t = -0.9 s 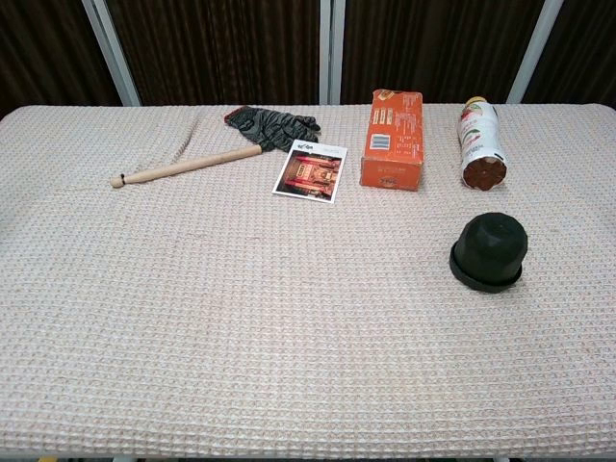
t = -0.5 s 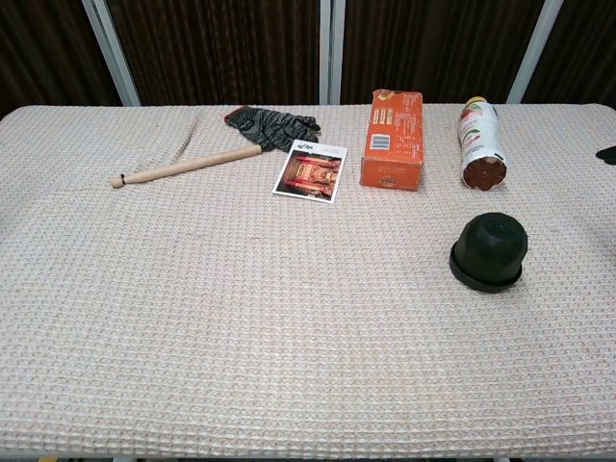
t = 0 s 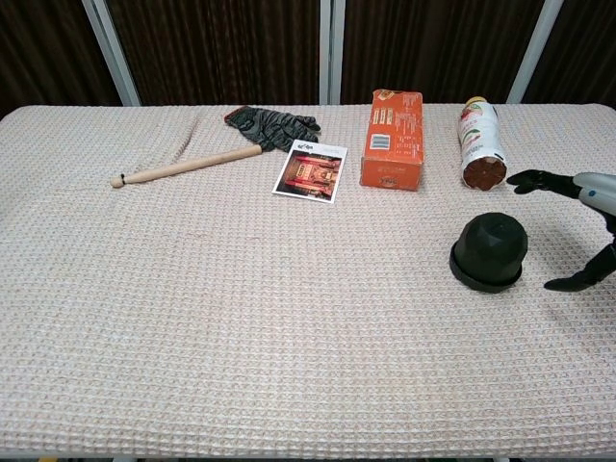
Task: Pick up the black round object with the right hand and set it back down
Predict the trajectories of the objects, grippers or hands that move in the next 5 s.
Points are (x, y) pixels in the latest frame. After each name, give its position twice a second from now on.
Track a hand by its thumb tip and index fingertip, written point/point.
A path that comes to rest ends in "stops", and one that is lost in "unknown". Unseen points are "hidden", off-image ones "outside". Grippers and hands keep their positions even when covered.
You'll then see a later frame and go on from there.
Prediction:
black dice cup: (491, 248) (491, 248) (491, 247) (492, 237) (506, 218) (523, 191) (445, 158) (434, 140) (453, 158) (421, 181) (456, 170)
black round dice tray: (486, 264) (486, 264) (486, 262) (488, 253) (501, 234) (516, 208) (440, 178) (428, 161) (448, 176) (419, 199) (452, 189)
right robot hand: (545, 286)/(507, 181) (500, 291)/(465, 194) (492, 292)/(460, 198) (493, 282)/(463, 196) (505, 262)/(481, 185) (519, 236)/(502, 165) (447, 208)/(425, 123) (435, 192)/(415, 102) (455, 206)/(433, 123) (426, 227)/(399, 149) (458, 216)/(436, 139)

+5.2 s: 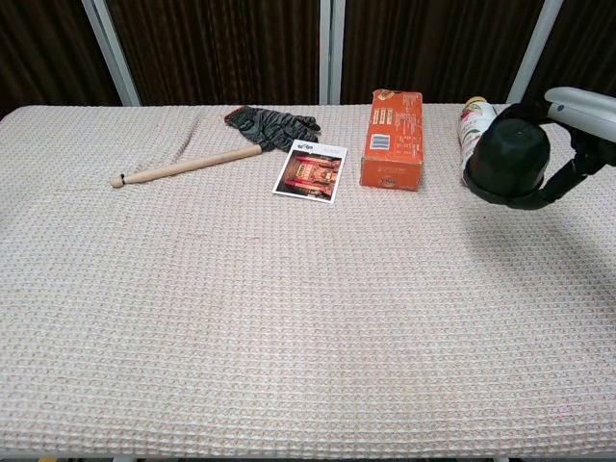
black dice cup: (509, 158) (433, 190) (495, 169) (479, 192) (516, 216) (518, 235) (521, 244) (523, 245) (526, 237) (549, 217) (602, 212)
black round dice tray: (502, 176) (429, 208) (490, 187) (475, 209) (511, 233) (514, 251) (515, 259) stops
right robot hand: (507, 203)/(490, 128) (437, 237)/(413, 157) (496, 215)/(474, 137) (480, 237)/(459, 161) (515, 259)/(495, 187) (521, 277)/(491, 198) (531, 280)/(497, 184) (528, 273)/(495, 175) (530, 259)/(502, 159) (554, 239)/(530, 135) (610, 232)/(592, 131)

